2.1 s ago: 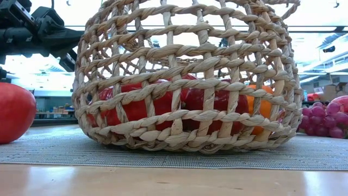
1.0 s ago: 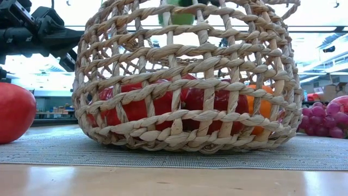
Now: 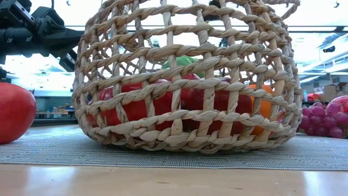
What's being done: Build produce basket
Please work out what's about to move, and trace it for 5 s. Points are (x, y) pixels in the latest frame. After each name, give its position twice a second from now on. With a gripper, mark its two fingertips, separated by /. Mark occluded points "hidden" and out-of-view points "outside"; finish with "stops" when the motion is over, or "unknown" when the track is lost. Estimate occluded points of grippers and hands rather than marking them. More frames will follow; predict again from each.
robot's left gripper: (85, 37)/(84, 36) (85, 37)/(84, 35) (85, 37)/(84, 35) (85, 37)/(84, 35) (85, 37)/(84, 36) (85, 37)/(84, 36) (87, 33)/(86, 32) (86, 35)/(85, 35) (67, 35)/(66, 34) (52, 52)/(45, 47) (62, 67)/(33, 42)
robot's right gripper: (201, 2)/(197, 24) outside/(233, 12) (259, 3)/(253, 17) outside outside/(282, 0) outside/(278, 1) outside/(277, 6) stops

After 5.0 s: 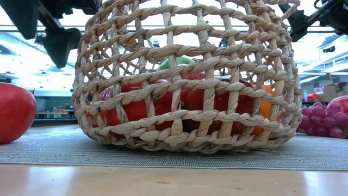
red tomato: (8, 113) (8, 113) (8, 113) (8, 113) (7, 112) (6, 110) (4, 108) (3, 107) hidden hidden hidden
robot's left gripper: (62, 67)/(33, 42) (35, 78)/outside (29, 95)/outside (38, 96)/outside (36, 88)/outside (31, 105)/outside (28, 113)/outside (33, 93)/outside (69, 7)/outside outside outside

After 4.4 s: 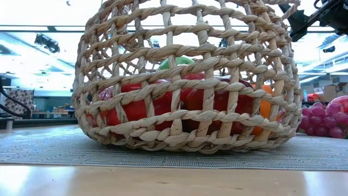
green fruit: (177, 74) (177, 74) (177, 74) (177, 74) (177, 74) (177, 74) (175, 74) (170, 75) stops
red tomato: hidden hidden hidden hidden hidden (192, 1) (193, 11) (192, 37) (198, 62) (209, 75) hidden
robot's left gripper: outside outside outside outside outside outside (187, 7)/outside (190, 51)/(193, 37) (199, 55)/(190, 47) (199, 52)/(194, 53) outside

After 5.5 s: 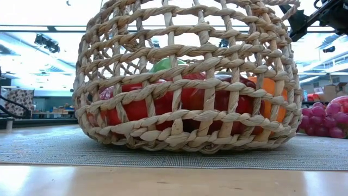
robot's left gripper: outside outside (111, 31)/(107, 8) (97, 36)/(90, 14) (96, 50)/(88, 29) stops
robot's right gripper: outside/(278, 5) outside/(278, 5) outside/(278, 5) outside/(278, 5) outside outside/(268, 15) (278, 36)/(287, 45) (297, 41)/(298, 55) (342, 74)/(343, 79) (339, 85)/(337, 86) outside/(343, 94)

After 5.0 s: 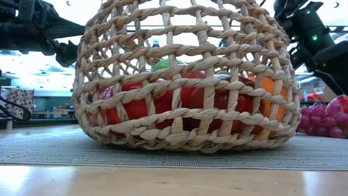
red apple: (343, 111) (340, 111) (335, 110) (324, 99) (281, 62) (238, 14) hidden hidden hidden hidden (174, 27)
robot's right gripper: outside/(343, 94) outside/(337, 104) outside/(339, 109) outside/(336, 100) (280, 64)/(283, 62) outside/(238, 8) outside outside outside outside (186, 22)/(176, 41)

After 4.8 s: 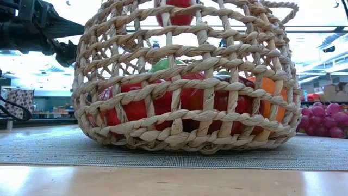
red apple: (175, 10) (173, 53) (167, 72) hidden hidden hidden hidden hidden hidden hidden hidden
robot's right gripper: outside/(178, 18) (183, 46)/(175, 62) (189, 27)/(185, 42) outside outside outside outside outside outside outside outside

